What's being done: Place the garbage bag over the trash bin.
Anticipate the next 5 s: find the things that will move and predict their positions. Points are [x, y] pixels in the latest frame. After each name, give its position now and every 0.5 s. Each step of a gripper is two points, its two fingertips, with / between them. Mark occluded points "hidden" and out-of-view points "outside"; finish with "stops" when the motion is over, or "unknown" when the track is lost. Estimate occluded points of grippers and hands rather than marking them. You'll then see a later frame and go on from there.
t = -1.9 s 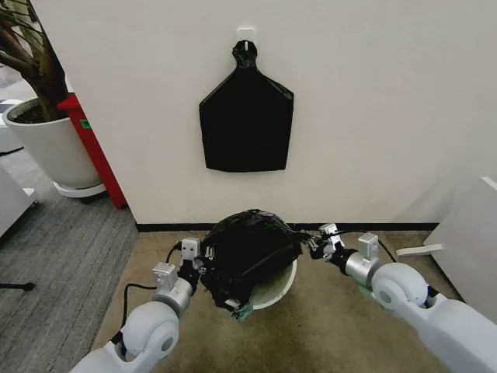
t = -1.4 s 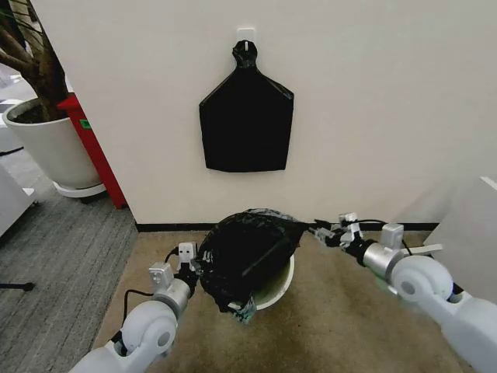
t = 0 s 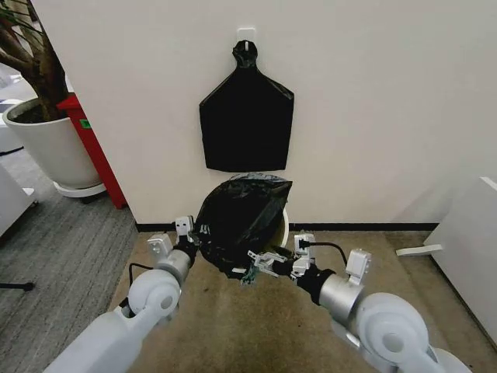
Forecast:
black garbage bag: [242, 222] [245, 220] [247, 221] [248, 222] [244, 215] [243, 210] [246, 209] [246, 210] [246, 214] [249, 219] [252, 224]
white round trash bin: [243, 221] [248, 218] [250, 219] [252, 220] [248, 213] [244, 205] [246, 203] [245, 205] [246, 209] [249, 215] [252, 221]
robot's left gripper: [208, 219]/[209, 219] [211, 215]/[212, 215] [214, 217]/[214, 217] [215, 216]/[215, 216] [211, 209]/[212, 209] [208, 203]/[209, 203] [211, 204]/[211, 204] [213, 208]/[213, 208] [204, 203]/[205, 203] [209, 205]/[210, 205] [219, 204]/[219, 204]
robot's right gripper: [269, 245]/[246, 244] [262, 251]/[236, 258] [257, 255]/[237, 261] [249, 261]/[243, 262] [252, 259]/[252, 259] [274, 268]/[274, 268] [290, 268]/[290, 268] [293, 265]/[293, 265] [300, 249]/[285, 250] [328, 185]/[304, 183] [309, 190]/[289, 182]

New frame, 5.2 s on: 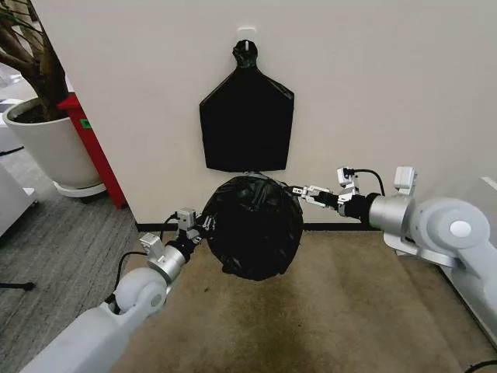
black garbage bag: [253, 226] [257, 230] [261, 233] [265, 238] [254, 227] [245, 216] [249, 218] [253, 222] [249, 222] [246, 223] [245, 226]
white round trash bin: [253, 223] [257, 227] [263, 231] [268, 235] [256, 224] [249, 215] [256, 220] [260, 224] [255, 224] [250, 223] [246, 225]
robot's left gripper: [219, 204]/[220, 205] [222, 207]/[222, 207] [227, 210]/[227, 210] [230, 216]/[230, 216] [221, 215]/[221, 215] [213, 219]/[213, 219] [220, 238]/[220, 237] [225, 240]/[225, 240] [227, 239]/[227, 238] [227, 238]/[227, 238] [211, 228]/[212, 228]
robot's right gripper: [307, 195]/[287, 187] [315, 198]/[293, 192] [320, 193]/[299, 187] [318, 192]/[297, 188] [324, 191]/[304, 184] [328, 237]/[314, 228] [317, 253]/[301, 238] [317, 262]/[299, 247] [329, 278]/[309, 262] [329, 279]/[309, 264] [341, 228]/[314, 222]

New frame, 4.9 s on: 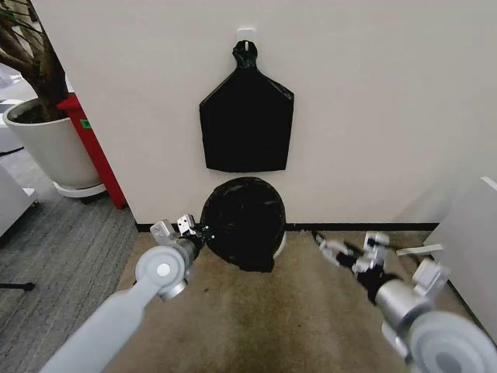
black garbage bag: [244, 223] [248, 235] [252, 236] [253, 235] [258, 235] [262, 240] [261, 241] [260, 238] stops
white round trash bin: [245, 223] [248, 235] [252, 235] [253, 235] [258, 234] [262, 239] [261, 240] [260, 238] stops
robot's left gripper: [213, 228]/[213, 228] [214, 232]/[215, 231] [218, 230]/[218, 230] [218, 227]/[218, 226] [220, 222]/[221, 222] [224, 229]/[224, 229] [223, 229]/[224, 229] [222, 225]/[222, 225] stops
robot's right gripper: [341, 244]/[315, 234] [301, 206]/[275, 214] [253, 225]/[243, 225] [254, 224]/[254, 224] [262, 225]/[261, 225] [263, 223]/[263, 223] [251, 228]/[251, 228] [240, 242]/[240, 242] [246, 229]/[246, 229] [267, 228]/[266, 228] [260, 225]/[260, 225]

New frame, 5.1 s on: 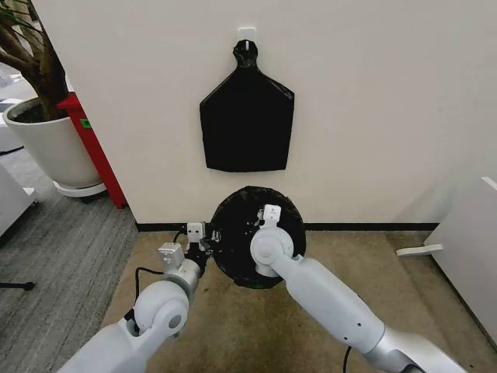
black garbage bag: [258, 236] [258, 237] [257, 236] [257, 235] [256, 232] [255, 228] [256, 228] [256, 230] [256, 229] [246, 225] [248, 227]
white round trash bin: [258, 235] [258, 236] [257, 235] [257, 234] [256, 231] [255, 228] [256, 228] [256, 229] [256, 228] [246, 224] [251, 228]
robot's left gripper: [219, 222]/[220, 222] [220, 224]/[220, 224] [219, 223]/[220, 223] [219, 219]/[220, 219] [216, 217]/[217, 217] [217, 213]/[217, 213] [217, 214]/[218, 214] [218, 216]/[218, 216] [218, 214]/[219, 214] [210, 214]/[210, 214] [203, 216]/[203, 216]
robot's right gripper: [253, 222]/[253, 222] [247, 220]/[247, 220] [246, 221]/[246, 221] [242, 231]/[242, 231] [241, 231]/[240, 231] [262, 229]/[262, 229] [251, 216]/[251, 216] [246, 219]/[245, 219] [231, 228]/[231, 228] [226, 216]/[226, 216] [269, 184]/[268, 184]

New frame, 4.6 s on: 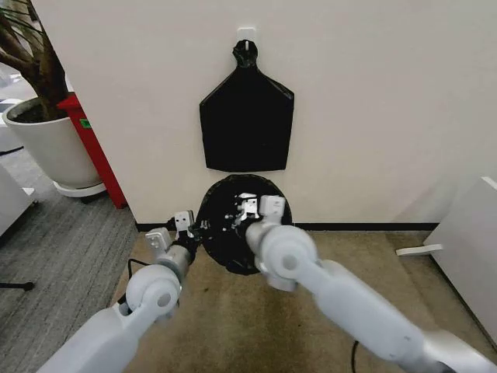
black garbage bag: [244, 224] [249, 227] [255, 231] [260, 234] [263, 232] [262, 228] [258, 231] [257, 254] [258, 267] [260, 272] [261, 274]
white round trash bin: [244, 223] [253, 229] [262, 235] [269, 240] [272, 237] [269, 230] [263, 230] [261, 250] [262, 262] [264, 266] [266, 268]
robot's left gripper: [208, 215]/[208, 215] [206, 219]/[206, 219] [225, 237]/[225, 237] [229, 250]/[229, 249] [230, 245]/[231, 245] [231, 238]/[231, 238] [228, 229]/[228, 229] [227, 231]/[227, 232] [231, 235]/[231, 236] [234, 233]/[234, 233] [235, 234]/[235, 234]
robot's right gripper: [225, 211]/[225, 211] [286, 188]/[281, 188] [323, 260]/[311, 252] [313, 281]/[298, 265] [318, 285]/[300, 270] [319, 277]/[302, 262] [351, 236]/[336, 221] [334, 212]/[315, 208] [307, 214]/[289, 211] [297, 223]/[277, 220] [305, 223]/[286, 221]

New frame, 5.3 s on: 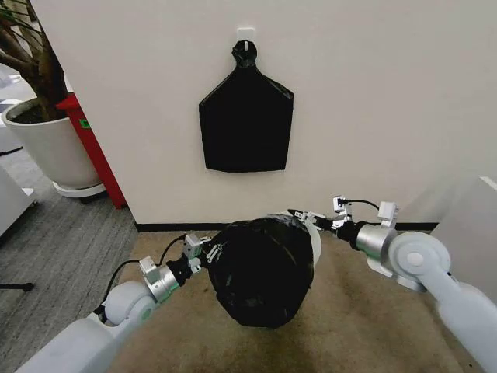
black garbage bag: [261, 270] [259, 262] [258, 260] [246, 246] [251, 259] [255, 276] [257, 279] stops
white round trash bin: [266, 266] [264, 258] [264, 256] [249, 242] [252, 256] [255, 273] [258, 277] stops
robot's left gripper: [233, 232]/[233, 232] [228, 229]/[228, 229] [227, 228]/[228, 228] [214, 228]/[214, 228] [215, 248]/[215, 248] [220, 265]/[220, 265] [221, 269]/[221, 268] [220, 274]/[221, 273] [210, 273]/[226, 269] [201, 273]/[227, 265] [210, 223]/[237, 223]
robot's right gripper: [310, 213]/[291, 209] [315, 226]/[297, 220] [317, 220]/[300, 211] [329, 222]/[311, 213] [327, 236]/[302, 234] [331, 231]/[306, 229] [331, 231]/[306, 228] [329, 231]/[304, 228] [329, 231]/[304, 227] [326, 231]/[301, 228] [336, 236]/[306, 238]

